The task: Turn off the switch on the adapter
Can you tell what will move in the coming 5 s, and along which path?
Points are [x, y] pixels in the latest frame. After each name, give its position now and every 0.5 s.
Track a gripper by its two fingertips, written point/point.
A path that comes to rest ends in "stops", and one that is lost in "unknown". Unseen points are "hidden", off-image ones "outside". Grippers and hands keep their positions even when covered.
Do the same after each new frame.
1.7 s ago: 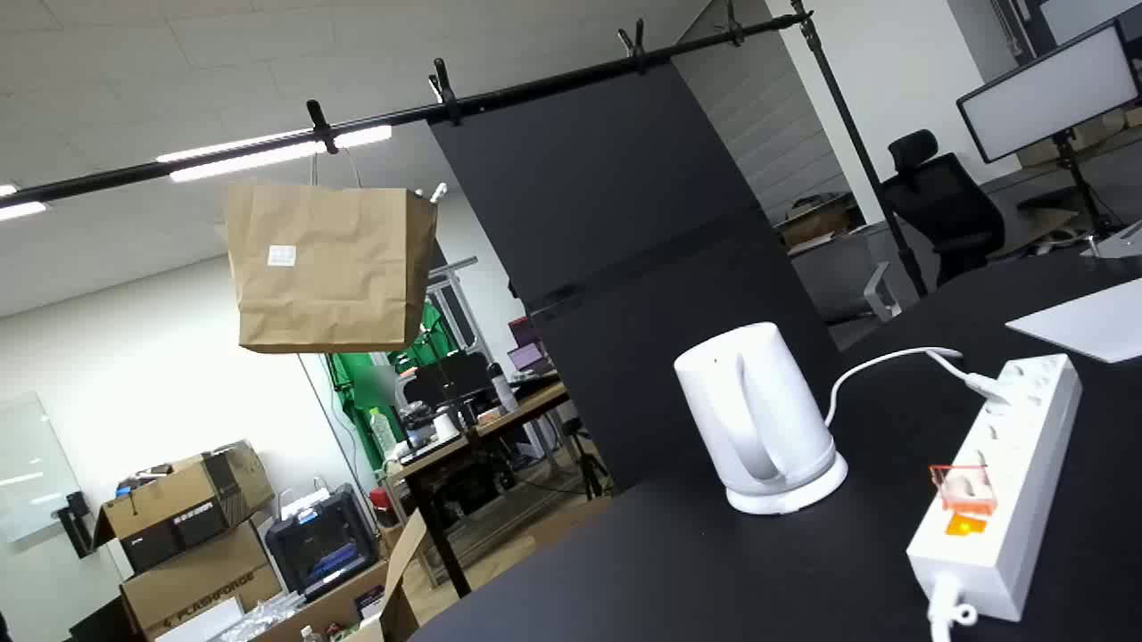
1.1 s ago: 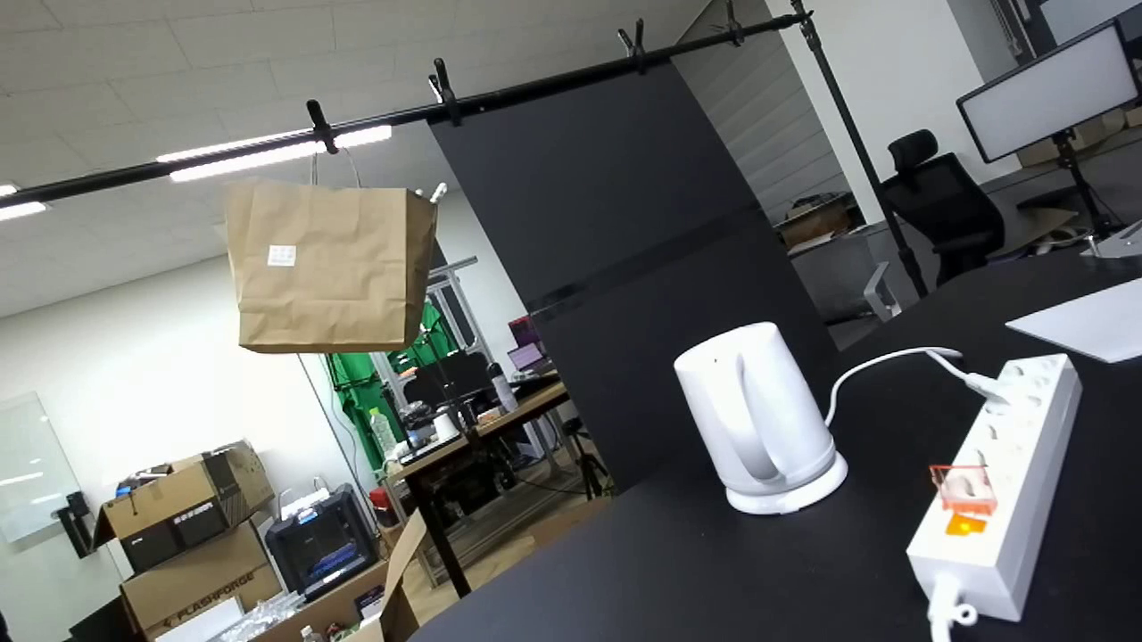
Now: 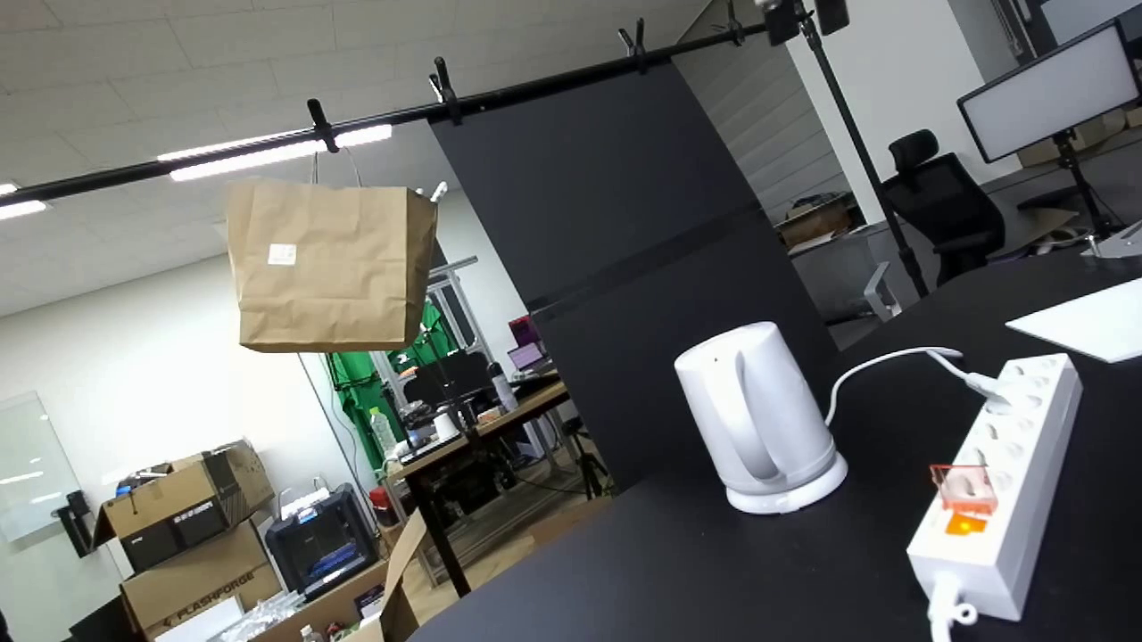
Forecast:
black robot gripper: [785, 39]/[833, 30] [764, 63]/[812, 54] [750, 96]/[797, 88] [784, 192]/[818, 185] [818, 287]/[839, 281] [853, 361]/[865, 356] [891, 390]/[901, 385] [929, 419]/[938, 414] [941, 454]/[950, 449] [968, 491]/[974, 485] [974, 514]/[978, 509]

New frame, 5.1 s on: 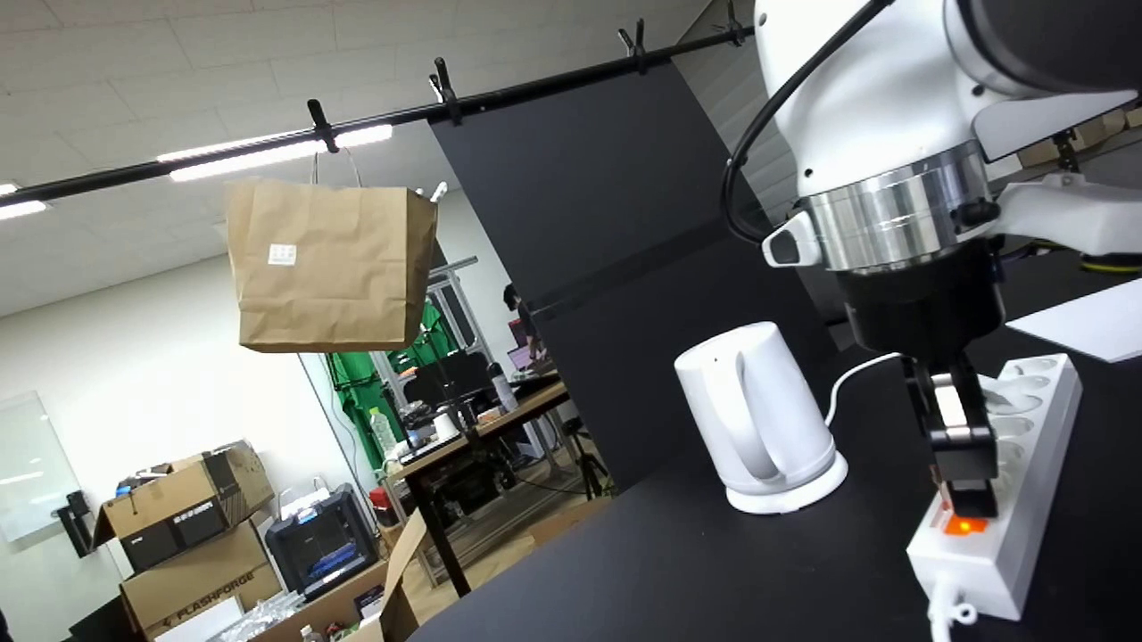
white power strip with orange switch: [997, 485] [997, 485] [997, 485] [997, 485] [997, 485] [994, 485] [990, 484] [983, 482] [960, 471] stops
black robot gripper: [974, 517]/[978, 512] [965, 515]/[969, 510] [965, 514]/[971, 510] [962, 518]/[969, 514] [959, 523]/[968, 519] [954, 524]/[963, 521] [946, 524]/[955, 521] [937, 523]/[946, 520] [923, 506]/[931, 503] [920, 504]/[929, 499] [878, 469]/[889, 463]

